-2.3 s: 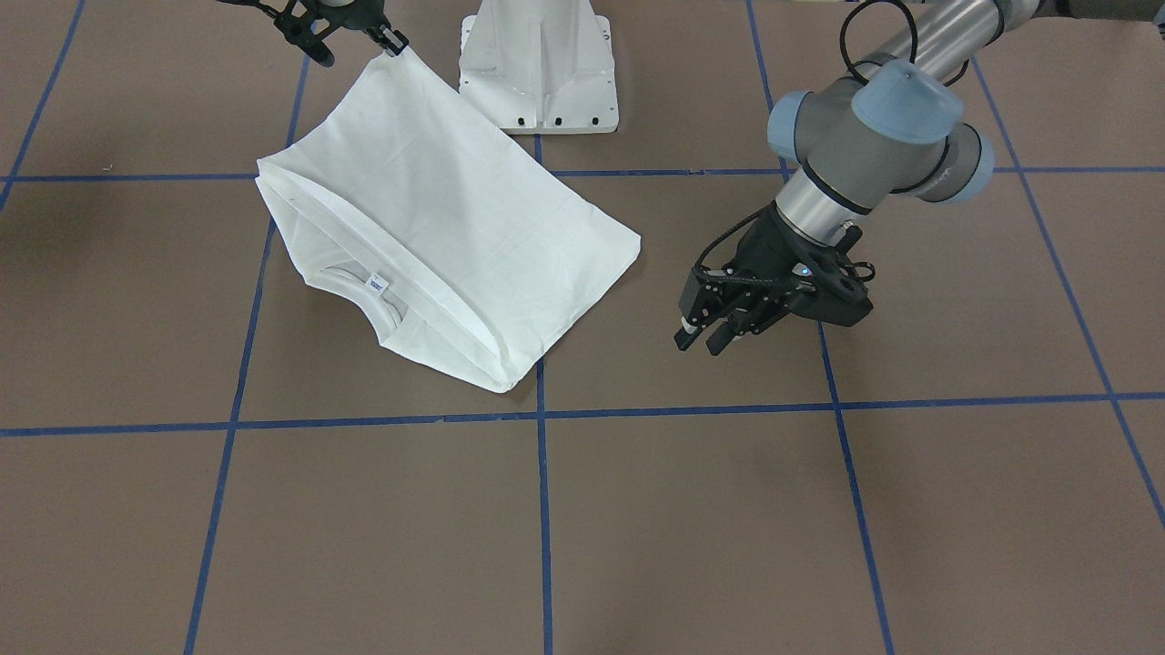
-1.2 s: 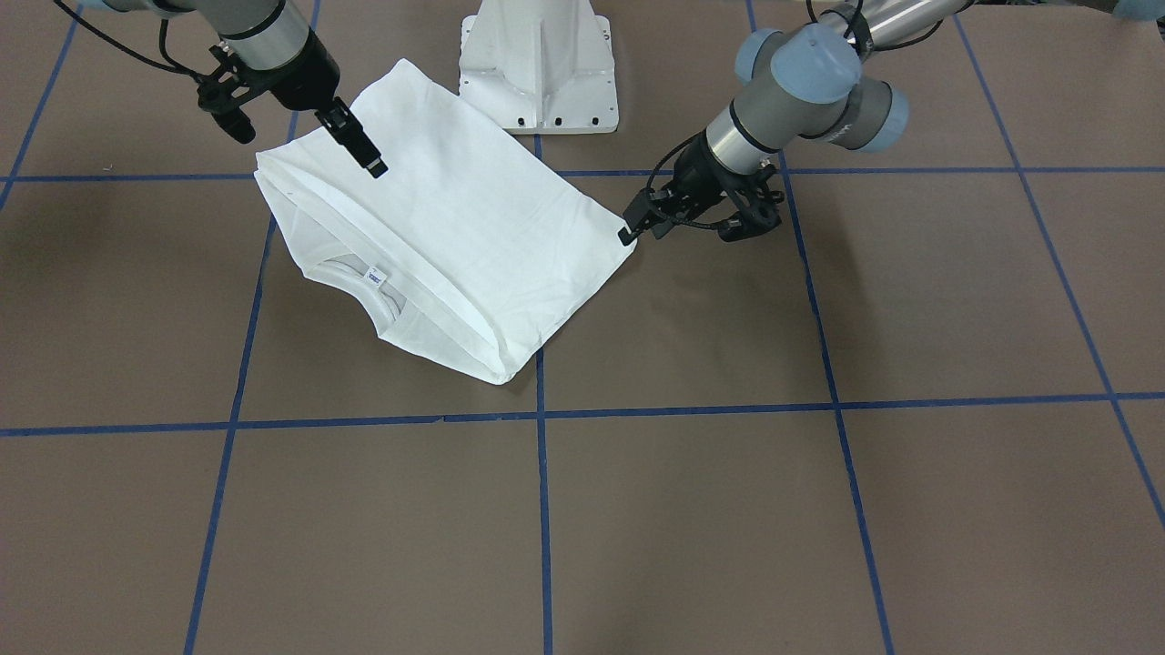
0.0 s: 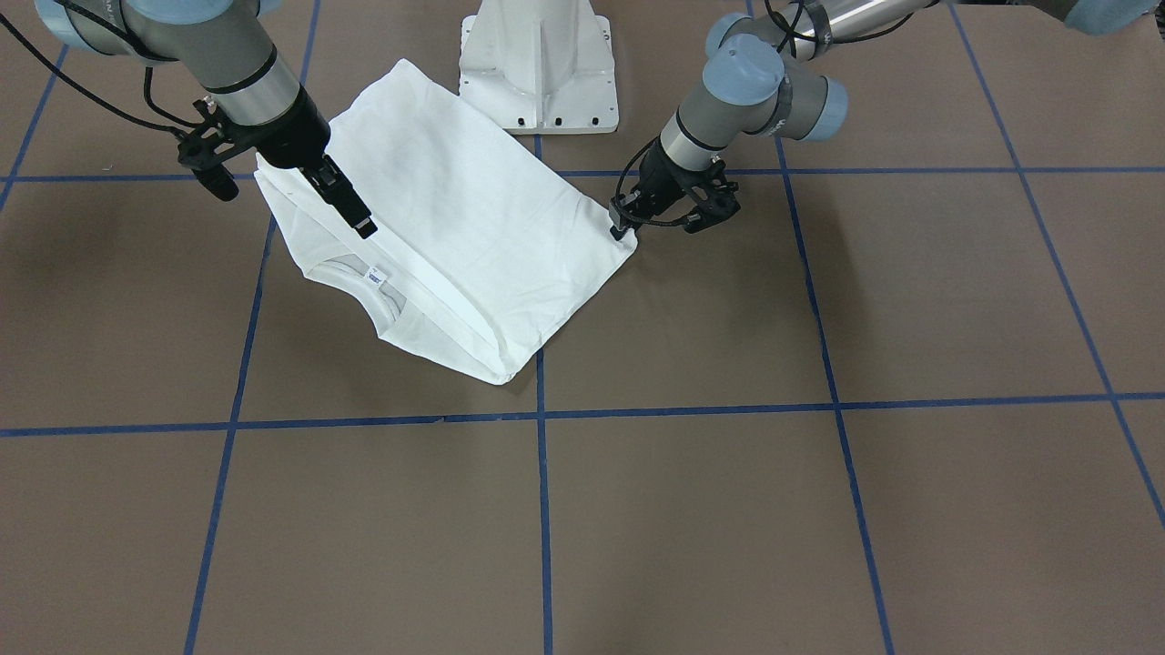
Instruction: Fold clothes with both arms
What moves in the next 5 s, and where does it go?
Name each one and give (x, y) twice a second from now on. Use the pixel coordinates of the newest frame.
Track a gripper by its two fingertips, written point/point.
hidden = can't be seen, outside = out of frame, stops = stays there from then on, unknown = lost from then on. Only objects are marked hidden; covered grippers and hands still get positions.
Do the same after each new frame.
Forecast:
white T-shirt: (439, 226) (459, 242) (479, 270) (499, 318) (519, 366) stops
robot's left gripper: (630, 231)/(608, 239) (627, 257)/(625, 257) (648, 370)/(646, 371) (639, 495)/(636, 496) (680, 522)/(653, 531) (738, 490)/(710, 497) (772, 461)/(745, 465) (779, 455)/(753, 459) (795, 448)/(770, 452) (808, 447)/(783, 451) (809, 446)/(784, 451)
robot's right gripper: (370, 233)/(339, 197) (369, 234)/(337, 197) (369, 234)/(337, 197) (375, 234)/(343, 197) (409, 223)/(373, 190) (460, 201)/(413, 180) (461, 200)/(406, 186) (453, 215)/(396, 203) (415, 223)/(357, 211) (413, 206)/(356, 191) (445, 210)/(404, 181)

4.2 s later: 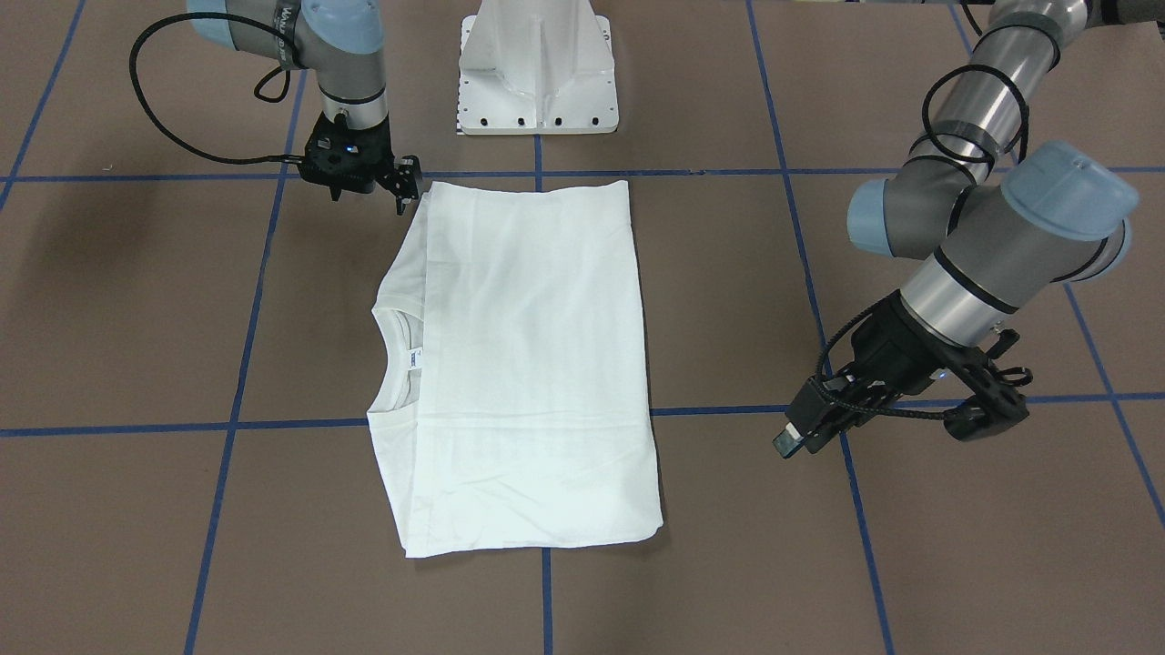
robot's left gripper: (805, 448)/(780, 452) (808, 446)/(783, 450) (809, 447)/(784, 451) (810, 447)/(784, 452) (809, 447)/(784, 451) (809, 445)/(784, 449) (764, 357)/(743, 360) (657, 263)/(636, 268) (658, 211)/(635, 218) (651, 190)/(627, 197) (636, 183)/(612, 190)
robot's right gripper: (400, 212)/(342, 199) (429, 205)/(378, 183) (452, 215)/(419, 184) (451, 218)/(425, 186) (442, 218)/(425, 195) (437, 206)/(436, 204) stops

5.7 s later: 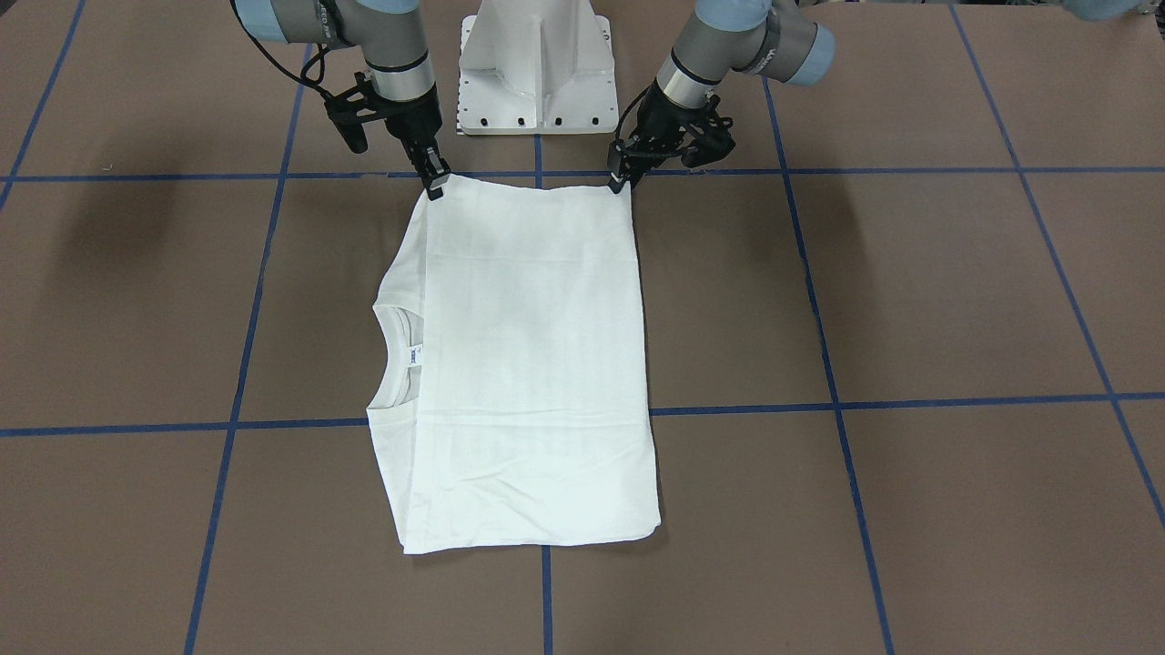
white T-shirt: (521, 368) (517, 343) (514, 318) (511, 309) (510, 339) (514, 360) (517, 381) (514, 394) stops
robot's left gripper: (625, 189)/(610, 193) (612, 182)/(611, 183) (599, 131)/(598, 131) (595, 125)/(594, 125) (606, 227)/(605, 227) (632, 326)/(630, 326) (632, 397)/(630, 397) (654, 445)/(639, 448) (712, 464)/(662, 473) (845, 458)/(789, 451) (1087, 429)/(1012, 403)
robot's right gripper: (436, 198)/(434, 196) (435, 196)/(433, 194) (424, 156)/(423, 155) (411, 158)/(410, 156) (394, 245)/(392, 243) (390, 330)/(389, 328) (406, 410)/(404, 407) (414, 465)/(401, 447) (353, 510)/(312, 463) (179, 507)/(122, 473) outside

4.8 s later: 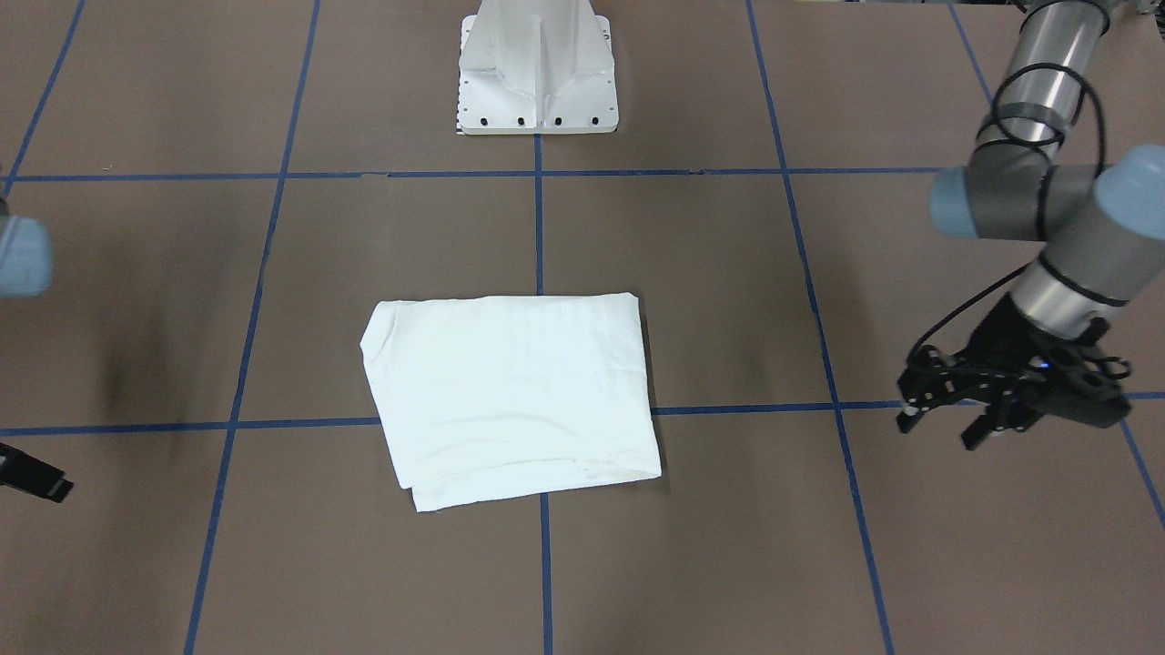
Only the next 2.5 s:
robot's left gripper: (964, 445)/(904, 429) outside/(1123, 374) outside outside outside outside
robot's right gripper: (63, 492)/outside outside outside outside stops

